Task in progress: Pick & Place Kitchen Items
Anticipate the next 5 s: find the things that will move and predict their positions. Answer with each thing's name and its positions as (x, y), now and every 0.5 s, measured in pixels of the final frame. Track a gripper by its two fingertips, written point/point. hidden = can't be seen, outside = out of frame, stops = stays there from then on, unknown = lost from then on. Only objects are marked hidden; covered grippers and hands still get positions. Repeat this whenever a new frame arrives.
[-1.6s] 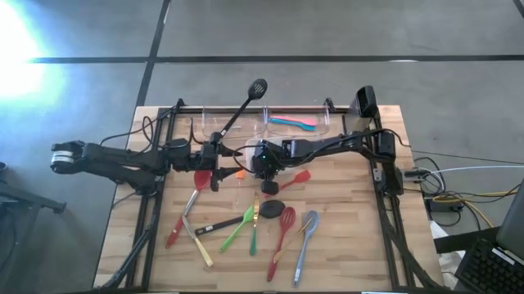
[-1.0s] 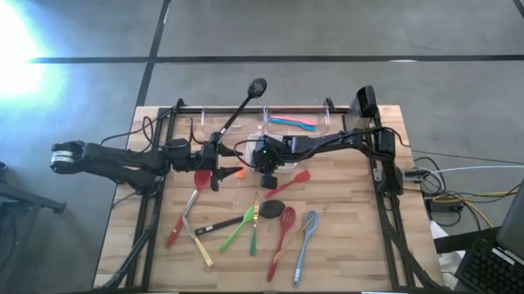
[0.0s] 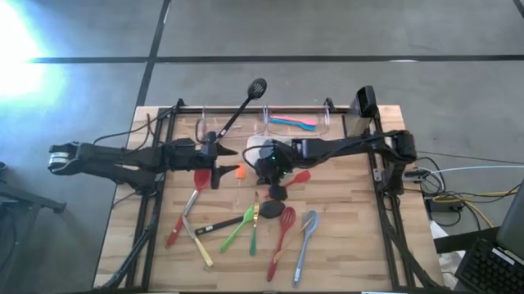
robot's left gripper: (236, 153)/(238, 165) (197, 155)/(201, 164) (190, 174)/(195, 181) (194, 175)/(199, 181) (201, 187)/(202, 195) (198, 207)/(198, 217) (197, 216)/(197, 226) (191, 223)/(190, 233) (194, 220)/(191, 233) (199, 233)/(192, 246) (200, 237)/(192, 248)
robot's right gripper: (258, 184)/(258, 184) (282, 184)/(282, 184) (292, 179)/(292, 179) (290, 178)/(290, 178) (290, 180)/(290, 179) (290, 178)/(290, 177) (301, 167)/(301, 167) stops

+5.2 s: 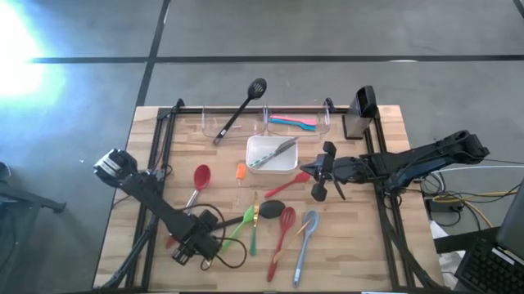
robot's left gripper: (202, 238)/(193, 249) (202, 238)/(193, 249) (201, 237)/(193, 247) (241, 213)/(238, 225) (258, 211)/(262, 222) (257, 217)/(263, 226) (252, 221)/(257, 232) (229, 180)/(234, 193) (217, 167)/(220, 179) (211, 161)/(214, 174) (211, 162)/(215, 174)
robot's right gripper: (300, 168)/(300, 168) (300, 168)/(300, 168) (300, 168)/(300, 168) (299, 168)/(299, 168) (299, 170)/(299, 170) (299, 171)/(299, 170) (298, 172)/(298, 172) (291, 216)/(291, 216) (302, 225)/(302, 222) (301, 236)/(300, 226) (300, 240)/(298, 230)

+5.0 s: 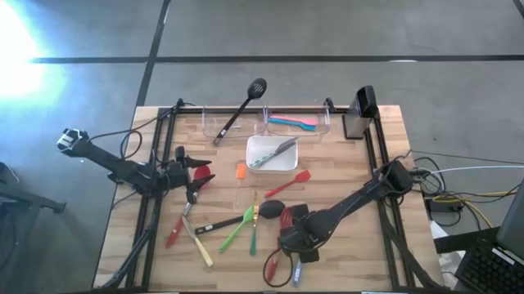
copper table knife: (292, 241) (292, 241) (292, 241) hidden (253, 218) (252, 218) (251, 217) (251, 217) (251, 218) (250, 217) (256, 182)
robot's left gripper: (211, 162)/(215, 174) (211, 162)/(215, 174) (211, 162)/(215, 174) (211, 162)/(215, 174) (220, 176)/(220, 191) (242, 192)/(240, 207) (258, 211)/(253, 227) (258, 217)/(257, 218) (257, 217)/(257, 219) (247, 234)/(246, 236) (260, 189)/(259, 190)
robot's right gripper: (300, 240)/(298, 230) (295, 239)/(295, 234) (295, 237)/(295, 237) (283, 224)/(283, 223) (254, 214)/(254, 213) (245, 215)/(245, 214) (245, 215)/(245, 215) (246, 216)/(245, 215) (256, 215)/(255, 212) (284, 219)/(283, 217) (290, 214)/(290, 213)

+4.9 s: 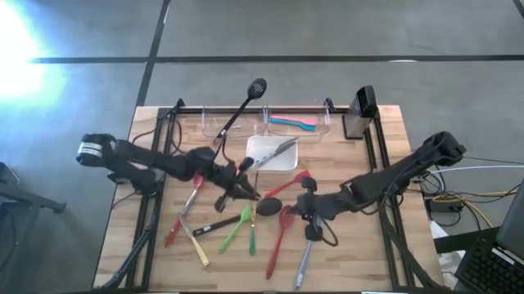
copper table knife: (255, 189) (259, 156) (269, 138) (278, 139) (279, 142) (274, 148) stops
robot's left gripper: (260, 196)/(259, 197) (261, 162)/(260, 163) (264, 148)/(264, 149) (269, 150)/(269, 151) (266, 152)/(267, 153) (267, 148)/(270, 154) (281, 141)/(283, 148) (260, 169)/(260, 177) (228, 174)/(228, 181) stops
robot's right gripper: (288, 213)/(288, 213) (294, 211)/(294, 211) (295, 195)/(295, 194) (296, 190)/(296, 189) (297, 190)/(297, 189) (297, 190)/(297, 189) (298, 195)/(299, 194) (303, 199)/(304, 199) (301, 186)/(301, 185) (297, 180)/(298, 179) (297, 177)/(300, 170)

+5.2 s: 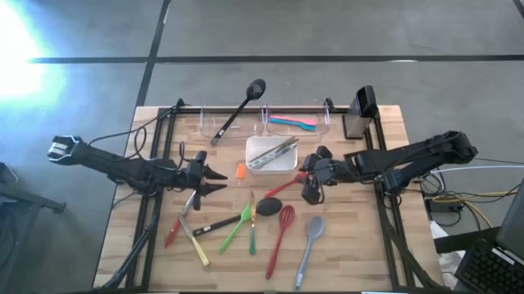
small red spatula: (290, 183) (290, 183) (290, 183) (290, 183) (290, 183) (290, 183) (288, 182) (288, 180) (288, 180) (290, 181) (290, 168)
robot's right gripper: (295, 180)/(299, 171) (296, 184)/(299, 175) (300, 181)/(303, 172) (301, 184)/(303, 173) (300, 183)/(302, 172) (300, 181)/(304, 169) (301, 183)/(305, 171) (304, 182)/(306, 177) (306, 180)/(306, 180) (309, 184)/(309, 183) (308, 172)/(308, 171)

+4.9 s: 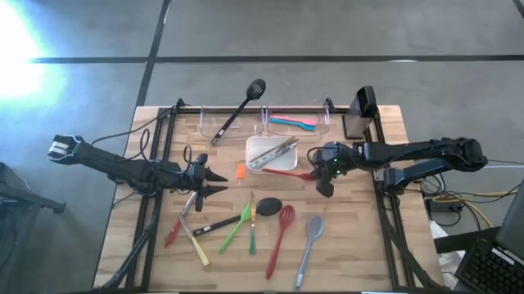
small red spatula: (290, 174) (292, 146) (295, 118) (296, 118) (297, 122) stops
robot's right gripper: (309, 177)/(309, 177) (306, 137)/(306, 137) (312, 117)/(312, 117) (311, 123)/(311, 123) (311, 126)/(312, 125) (309, 126)/(311, 122) (302, 124)/(304, 120) (296, 144)/(296, 141) (303, 175)/(304, 172) (304, 195)/(304, 193) (306, 207)/(306, 205)

